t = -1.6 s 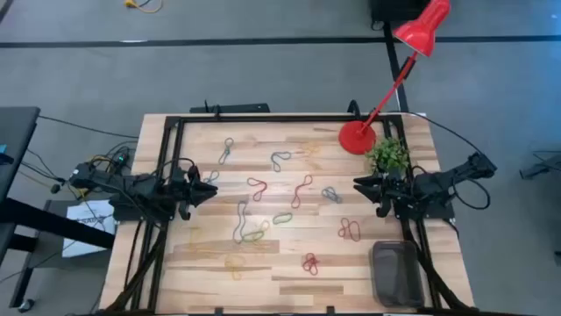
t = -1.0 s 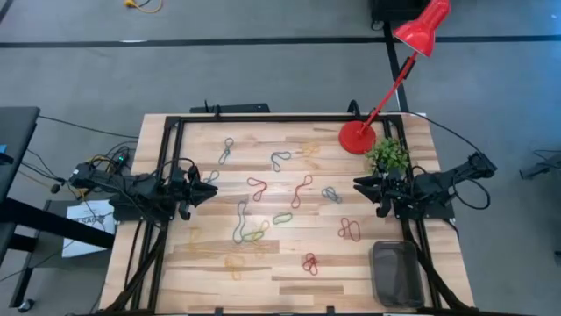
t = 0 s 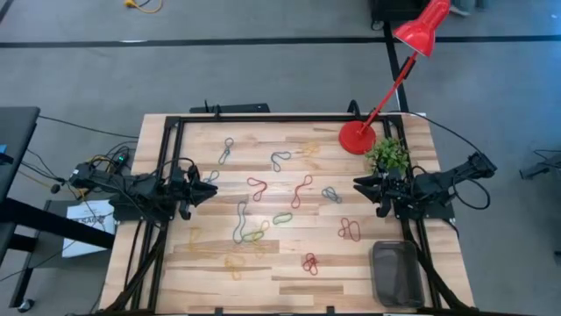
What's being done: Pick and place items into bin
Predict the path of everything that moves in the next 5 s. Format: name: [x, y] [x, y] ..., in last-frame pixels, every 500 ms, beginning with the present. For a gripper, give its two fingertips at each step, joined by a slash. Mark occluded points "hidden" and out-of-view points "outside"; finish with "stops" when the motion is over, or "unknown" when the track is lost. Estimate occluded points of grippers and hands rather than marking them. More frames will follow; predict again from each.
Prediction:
robot's left gripper: [218, 188]/[217, 191] [215, 176]/[215, 180] [204, 158]/[205, 161] [206, 136]/[208, 141] [219, 143]/[220, 149] [224, 146]/[225, 151] [220, 132]/[222, 137] [223, 138]/[225, 144] [234, 151]/[236, 156] [240, 158]/[241, 163] [238, 154]/[240, 159]
robot's right gripper: [353, 186]/[353, 181] [353, 186]/[353, 181] [356, 178]/[356, 172] [365, 147]/[367, 141] [338, 134]/[341, 129] [316, 142]/[319, 136] [319, 136]/[322, 130] [320, 132]/[323, 126] [317, 139]/[320, 133] [316, 141]/[319, 135] [302, 146]/[305, 140]

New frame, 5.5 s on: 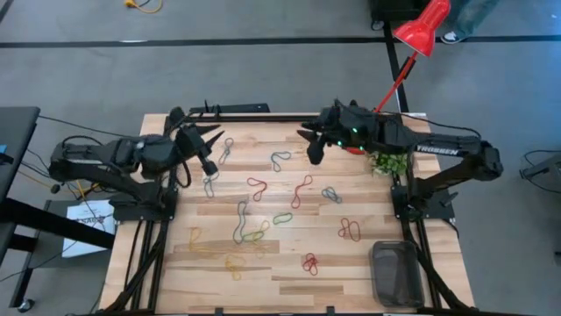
blue rubber band: [226, 151] [226, 151] [226, 151] [226, 151] [226, 151] [226, 151] [240, 145] [253, 140] [260, 140] stops
robot's left gripper: [221, 125]/[224, 130] [223, 130]/[225, 133] [229, 142]/[232, 145] [224, 147]/[227, 149] [224, 151]/[227, 152] [227, 152]/[228, 152] [244, 156]/[244, 156] [251, 131]/[251, 131] [260, 136]/[260, 136] stops
robot's right gripper: [298, 130]/[302, 125] [295, 135]/[299, 130] [290, 142]/[294, 138] [290, 148]/[293, 143] [290, 146]/[294, 141] [290, 145]/[294, 141] [290, 145]/[293, 140] [276, 142]/[279, 138] [264, 145]/[265, 140] stops

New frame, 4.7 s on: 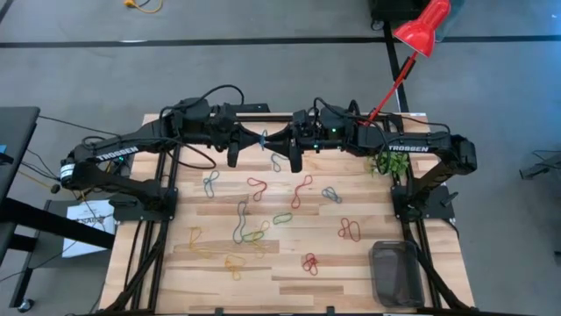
blue rubber band: [263, 140] [264, 141] [263, 144] [263, 144] [263, 144] [263, 144] [262, 143] [266, 143] [302, 159] [347, 197] [377, 228]
robot's left gripper: [263, 137]/[263, 137] [263, 142]/[263, 142] [263, 144]/[263, 144] [263, 142]/[263, 142] [263, 142]/[263, 142] [263, 142]/[263, 142] [263, 142]/[263, 142] [261, 138]/[262, 142] [258, 133]/[260, 138] [256, 127]/[259, 133] [256, 127]/[259, 133]
robot's right gripper: [264, 145]/[265, 140] [264, 144]/[265, 138] [265, 144]/[265, 140] [265, 142]/[265, 142] [265, 143]/[265, 141] [260, 146]/[261, 141] [260, 142]/[260, 142] [265, 144]/[266, 144] [291, 150]/[291, 150] [350, 192]/[350, 192] [391, 242]/[391, 242]

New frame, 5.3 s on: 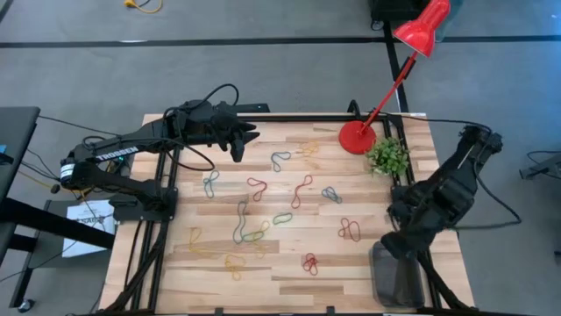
robot's right gripper: [402, 250]/[402, 250] [401, 258]/[401, 258] [393, 265]/[393, 265] [389, 271]/[394, 268] [379, 261]/[384, 258] [352, 201]/[356, 198] [342, 193]/[345, 189] [331, 197]/[334, 193] [332, 200]/[335, 197] [332, 200]/[332, 200] [342, 196]/[342, 196]

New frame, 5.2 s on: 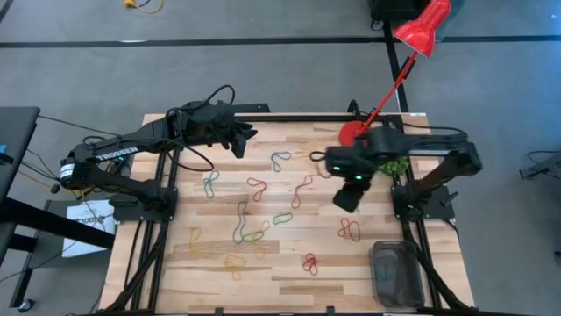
robot's left gripper: [253, 126]/[257, 131] [253, 125]/[257, 129] [253, 125]/[257, 129] [253, 124]/[257, 129] [252, 123]/[257, 127] [252, 123]/[256, 127] [252, 123]/[256, 127] [251, 125]/[255, 129] [217, 159]/[222, 164] [208, 184]/[213, 187] [209, 178]/[214, 180]
robot's right gripper: [351, 200]/[351, 200] [388, 229]/[388, 229] [398, 248]/[398, 248] [396, 251]/[396, 251] [395, 255]/[396, 254] [387, 265]/[392, 261] [380, 279]/[386, 273] [340, 223]/[343, 218] [314, 160]/[319, 157] [294, 156]/[299, 154] [291, 157]/[296, 155]

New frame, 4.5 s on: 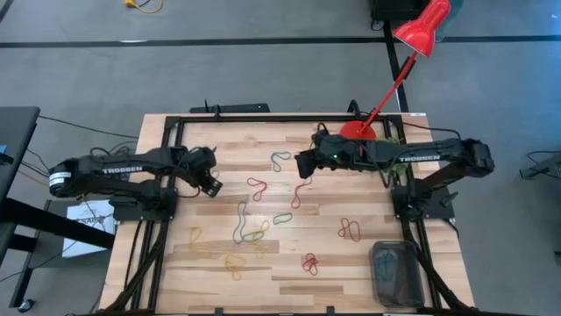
blue rubber band: [210, 183] [210, 183] [221, 175] [240, 160] [258, 146] [260, 149] [261, 151] [261, 153] [261, 155] [261, 155] hidden
robot's left gripper: [208, 184]/[213, 187] [209, 178]/[214, 180] [206, 180]/[210, 181] [230, 171]/[230, 171] [254, 143]/[254, 143] [257, 147]/[258, 147] [258, 148]/[258, 148] [258, 148]/[258, 148] [255, 154]/[255, 154] [256, 152]/[256, 153] [254, 149]/[257, 152]
robot's right gripper: [294, 156]/[299, 154] [291, 157]/[296, 155] [291, 158]/[295, 155] [288, 162]/[291, 159] [274, 151]/[277, 149] [265, 143]/[267, 143] [261, 143]/[262, 143] [262, 144]/[262, 144] [264, 151]/[264, 151] stops

